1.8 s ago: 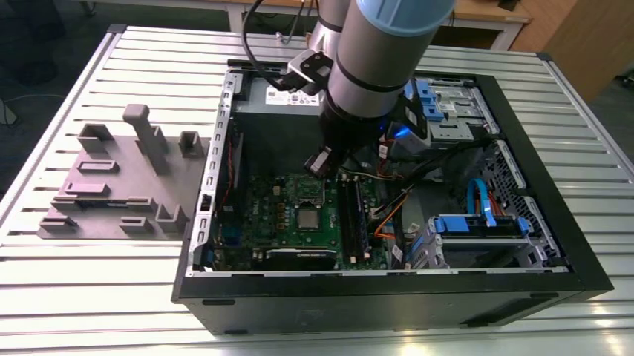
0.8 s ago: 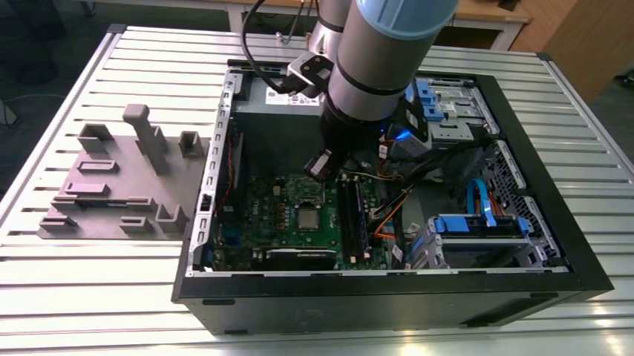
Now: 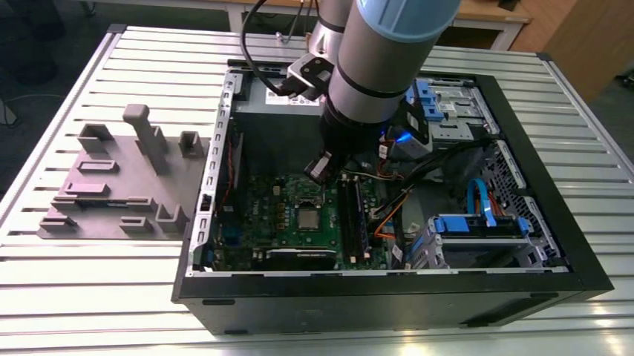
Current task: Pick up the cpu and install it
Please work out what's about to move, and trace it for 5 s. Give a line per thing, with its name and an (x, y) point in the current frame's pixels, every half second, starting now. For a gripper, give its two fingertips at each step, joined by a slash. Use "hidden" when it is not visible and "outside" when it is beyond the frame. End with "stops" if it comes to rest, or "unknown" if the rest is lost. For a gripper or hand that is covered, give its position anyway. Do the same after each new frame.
metal CPU socket load plate: (308, 201) (308, 201) (308, 201) (308, 201) (308, 202) (308, 203) (308, 212) (308, 220) stops
gripper: (330, 180)/(330, 180) (330, 180)/(330, 180) (331, 181)/(330, 181) (331, 182)/(331, 182) (331, 184)/(331, 184) (331, 185)/(331, 185) (331, 186)/(331, 186) (329, 186)/(329, 186) (324, 186)/(324, 186) (315, 186)/(315, 186) (314, 186)/(314, 186)

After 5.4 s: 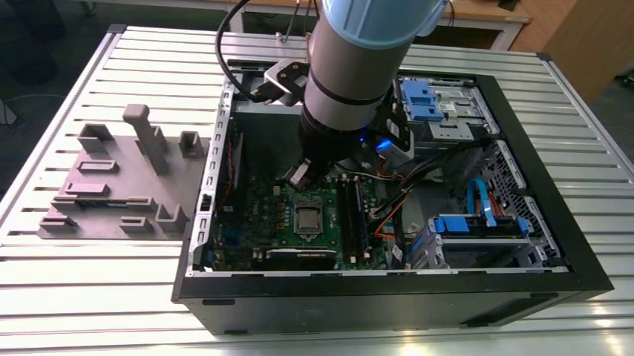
gripper: (314, 186)/(314, 186) (314, 186)/(314, 186) (319, 186)/(319, 186) (327, 186)/(327, 186) (337, 185)/(337, 185) (341, 180)/(341, 180) (343, 176)/(343, 176) (342, 170)/(342, 170) (339, 170)/(339, 170) (336, 171)/(336, 171) (336, 175)/(336, 175)

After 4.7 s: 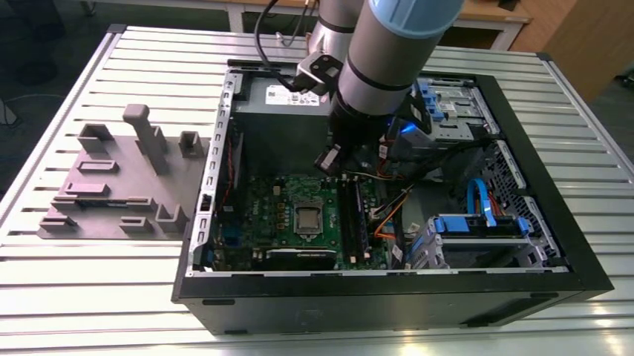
gripper: (336, 172)/(336, 173) (336, 176)/(336, 176) (336, 180)/(336, 180) (336, 183)/(336, 183) (336, 186)/(336, 186) stops

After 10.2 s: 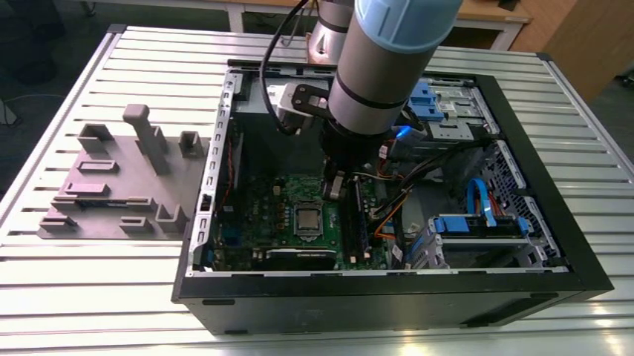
gripper: (330, 194)/(330, 194) (330, 194)/(330, 194) (330, 195)/(330, 195) (330, 197)/(330, 197) (331, 197)/(331, 197) (331, 198)/(331, 198) (331, 200)/(331, 200) (331, 202)/(331, 202) (331, 205)/(331, 205) stops

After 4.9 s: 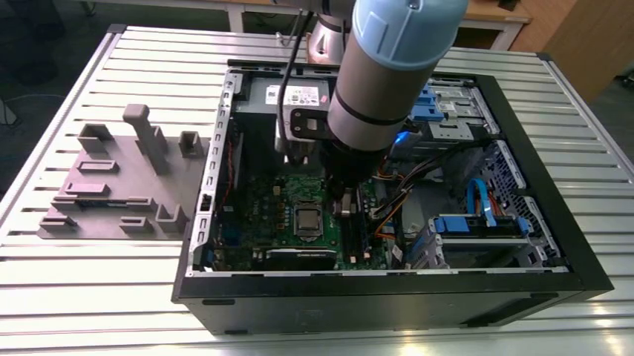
gripper: (331, 209)/(331, 209) (331, 211)/(331, 211) (331, 214)/(331, 214) (331, 217)/(331, 217) (331, 219)/(331, 220) (330, 222)/(331, 222) (330, 225)/(330, 225) stops

